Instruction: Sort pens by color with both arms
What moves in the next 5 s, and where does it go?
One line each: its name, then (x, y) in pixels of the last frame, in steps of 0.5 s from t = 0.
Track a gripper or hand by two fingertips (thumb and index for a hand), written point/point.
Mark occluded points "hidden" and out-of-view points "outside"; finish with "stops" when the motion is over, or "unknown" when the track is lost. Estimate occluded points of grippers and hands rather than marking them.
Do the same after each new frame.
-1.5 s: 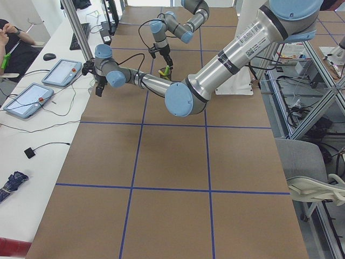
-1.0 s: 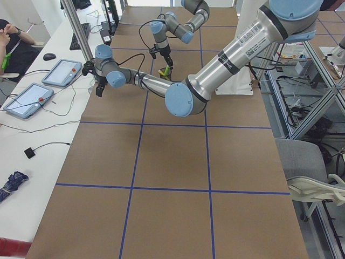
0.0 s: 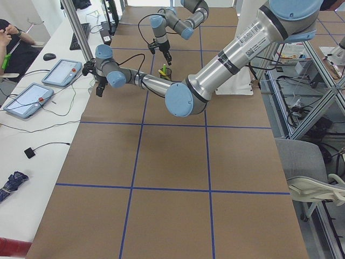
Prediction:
green highlighter pen: (164, 72) (165, 72) (166, 72) (166, 72) (166, 73) (165, 73) (165, 73) (165, 72) (164, 71) (163, 70) (158, 64)
hand on the left: (5, 32)/(9, 31) (5, 32)/(9, 31) (5, 32)/(9, 31) (5, 32)/(9, 31) (5, 32)/(9, 31) (5, 33)/(9, 32) (5, 34)/(10, 35) (10, 35)/(14, 37) (15, 36)/(19, 39) (20, 37)/(23, 40) (20, 37)/(24, 41)
hand on the right: (8, 29)/(5, 32) (7, 28)/(5, 32) (7, 28)/(4, 32) (7, 28)/(4, 32) (7, 28)/(4, 32) (7, 30)/(6, 34) (9, 35)/(12, 41) (10, 40)/(13, 46) (12, 44)/(15, 51) (13, 49)/(16, 56) (14, 50)/(16, 57)
robot's right gripper: (170, 65)/(169, 65) (170, 58)/(170, 58) (170, 60)/(169, 58) (169, 65)/(167, 62) (169, 69)/(167, 65) (170, 69)/(168, 66) (170, 69)/(168, 66) (169, 70)/(167, 67) (169, 70)/(168, 68) (168, 66)/(167, 65) (169, 56)/(168, 55)

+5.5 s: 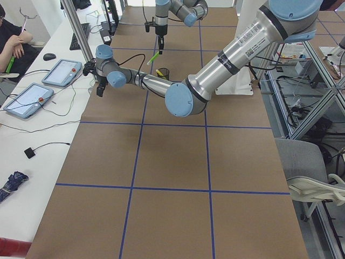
green highlighter pen: (153, 58) (142, 64) (133, 70) hidden hidden hidden hidden (132, 78) stops
reacher tool with green handle: (17, 43) (17, 43) (17, 43) (17, 43) (18, 42) (20, 38) (22, 35) (19, 27) (18, 26) (17, 19) (16, 12)
hand on the left: (20, 37)/(25, 41) (20, 38)/(25, 42) (20, 38)/(24, 42) (20, 38)/(24, 42) (20, 41)/(24, 45) (18, 48)/(23, 51) (17, 54)/(22, 57) (14, 53)/(20, 54) (14, 51)/(20, 51) (18, 58)/(23, 58) (22, 64)/(27, 65)
hand on the right: (14, 51)/(17, 58) (13, 50)/(16, 57) (13, 50)/(15, 57) (13, 50)/(15, 57) (14, 50)/(17, 57) (16, 49)/(20, 55) (18, 48)/(22, 53) (24, 34)/(27, 40) (24, 15)/(24, 9) (20, 12)/(18, 6) (15, 9)/(12, 4)
robot's left gripper: (101, 96)/(106, 85) (101, 97)/(107, 86) (103, 98)/(108, 87) (104, 98)/(109, 88) (104, 98)/(109, 88) (104, 99)/(110, 88) (105, 96)/(110, 85) (117, 83)/(121, 72) (142, 68)/(143, 58) (152, 70)/(153, 62) (155, 74)/(156, 68)
robot's right gripper: (160, 55)/(160, 54) (147, 65)/(148, 64) (139, 70)/(140, 69) (137, 76)/(137, 75) (136, 79)/(136, 77) (135, 79)/(136, 78) (133, 78)/(134, 71) (126, 60)/(128, 54) (126, 49)/(129, 44) (131, 48)/(134, 43) (132, 48)/(135, 43)

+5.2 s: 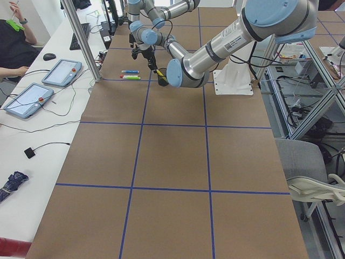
yellow highlighter pen: (162, 75) (162, 75) (162, 75) (162, 76) (163, 76) (163, 76) (163, 76) (164, 72) (166, 66) (149, 61) (132, 57)
reacher tool with green handle: (15, 9) (17, 10) (18, 11) (18, 12) (16, 11) (15, 10) (12, 4) (10, 2) (8, 3) stops
robot's left gripper: (156, 74)/(156, 69) (156, 72)/(157, 70) (156, 73)/(157, 70) (158, 73)/(158, 70) (158, 73)/(159, 71) (157, 74)/(158, 71) (158, 74)/(158, 72) (158, 71)/(158, 70) (161, 61)/(161, 60) (151, 45)/(152, 43) (130, 48)/(130, 46)

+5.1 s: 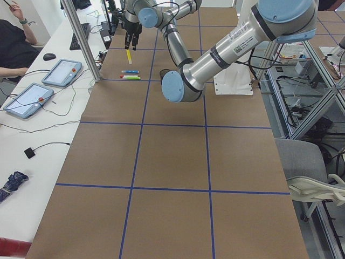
yellow highlighter pen: (129, 56) (121, 62) (114, 68) (112, 73) (116, 75) (118, 75) (119, 74) (124, 79) (128, 84) stops
reacher tool with green handle: (6, 3) (4, 9) (2, 15) (6, 19) (15, 19) (15, 20) (9, 20) (6, 12) (3, 5) stops
hand on the right: (10, 8)/(12, 2) (8, 12)/(8, 7) (5, 16)/(5, 12) (4, 18)/(3, 13) (4, 18)/(2, 10) (5, 16)/(2, 8) (6, 14)/(3, 7) (8, 14)/(5, 8) (9, 13)/(7, 9) stops
robot's left gripper: (126, 49)/(127, 48) (117, 58)/(117, 56) (115, 67)/(115, 65) (118, 74)/(117, 72) (122, 76)/(121, 74) (122, 74)/(122, 72) (122, 73)/(121, 70) (125, 73)/(123, 63) (120, 64)/(120, 54) (114, 69)/(118, 61) (124, 85)/(131, 78)
robot's right gripper: (134, 50)/(136, 45) (135, 51)/(137, 45) (135, 51)/(137, 45) (135, 50)/(137, 45) (135, 50)/(137, 45) (135, 50)/(137, 45) (135, 50)/(137, 45) (135, 50)/(137, 44) (136, 46)/(137, 41) (135, 36)/(137, 32) (137, 30)/(140, 27)

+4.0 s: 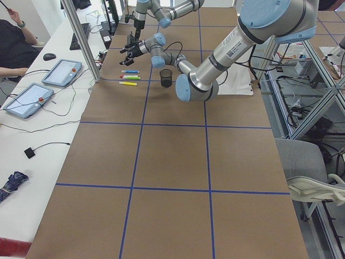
reacher tool with green handle: (3, 5) (3, 5) (3, 5) (3, 4) (6, 11) (9, 19) (11, 21) (13, 22) stops
hand on the left: (24, 68)/(29, 69) (24, 68)/(29, 69) (24, 68)/(29, 69) (24, 68)/(29, 69) (24, 68)/(29, 69) (24, 68)/(29, 69) (23, 64)/(28, 65) (20, 59)/(26, 60) (18, 54)/(25, 55) (18, 51)/(25, 53) (18, 49)/(24, 51)
robot's left gripper: (120, 64)/(120, 54) (114, 69)/(118, 61) (124, 85)/(131, 78) (124, 103)/(134, 95) (118, 140)/(128, 129) (127, 171)/(135, 156) (140, 190)/(146, 171) (142, 193)/(146, 174) stops
robot's right gripper: (136, 46)/(137, 41) (135, 36)/(137, 33) (137, 30)/(139, 27) (140, 19)/(142, 16) (151, 11)/(150, 6) (156, 6)/(157, 1) (162, 4)/outside (165, 2)/outside stops

